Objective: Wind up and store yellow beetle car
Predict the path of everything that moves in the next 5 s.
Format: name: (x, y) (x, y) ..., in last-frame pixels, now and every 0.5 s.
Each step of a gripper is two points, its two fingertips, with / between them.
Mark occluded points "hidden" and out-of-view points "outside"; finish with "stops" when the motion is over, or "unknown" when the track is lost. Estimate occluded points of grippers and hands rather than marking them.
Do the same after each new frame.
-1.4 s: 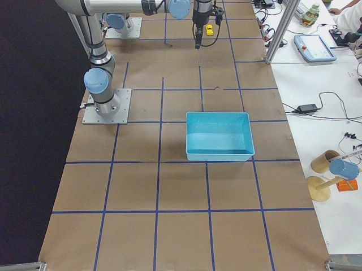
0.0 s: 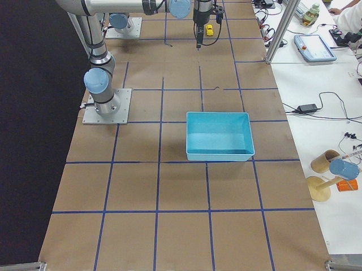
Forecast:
robot's left gripper: outside/(192, 0) (209, 12)/(198, 15) (213, 21)/(202, 22) (214, 25)/(203, 26) (213, 27)/(204, 28) (211, 27)/(206, 27) stops

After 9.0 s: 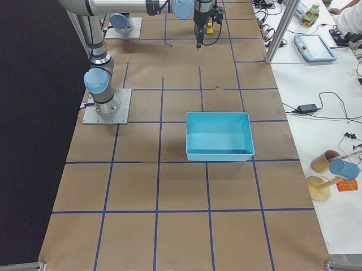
yellow beetle toy car: (209, 28) (209, 27) (209, 26) (209, 26) (209, 25) (209, 24) (208, 23) (208, 23) (208, 24) (209, 40) (210, 59)
robot's left gripper: (211, 26)/(207, 26) (211, 25)/(206, 25) (211, 24)/(206, 24) (211, 23)/(206, 23) (210, 22)/(206, 23) (210, 22)/(206, 23) (210, 21)/(205, 21) (210, 21)/(205, 21) (211, 19)/(204, 19) (211, 11)/(200, 13) outside/(198, 2)

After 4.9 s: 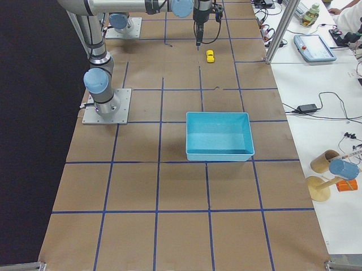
yellow beetle toy car: (210, 56) (212, 74) (214, 92) (214, 92) (214, 92) (214, 92) (214, 92) (214, 92) (218, 89) (223, 84) (226, 88)
robot's left gripper: outside/(198, 4) outside outside stops
robot's right gripper: (198, 34)/(198, 45) (197, 35)/(201, 46) (193, 40)/(205, 49) (198, 58)/(213, 63) (207, 71)/(223, 72) (210, 83)/(225, 82) (208, 88)/(222, 88) (208, 89)/(221, 89) (212, 91)/(218, 91) (218, 82)/(225, 82) (223, 84)/(231, 85)

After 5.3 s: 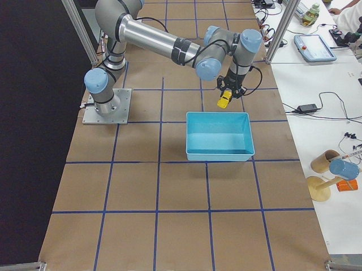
yellow beetle toy car: (225, 99) (221, 111) (218, 122) (215, 134) (213, 137) (212, 139) stops
robot's right gripper: (222, 97)/(230, 101) (225, 114)/(228, 121) (223, 125)/(222, 132) (217, 131)/(216, 138) (212, 135)/(213, 142) (214, 132)/(215, 143) (216, 117)/(217, 132) (217, 80)/(215, 94) (217, 43)/(213, 54) (211, 35)/(208, 46) (209, 31)/(206, 43)

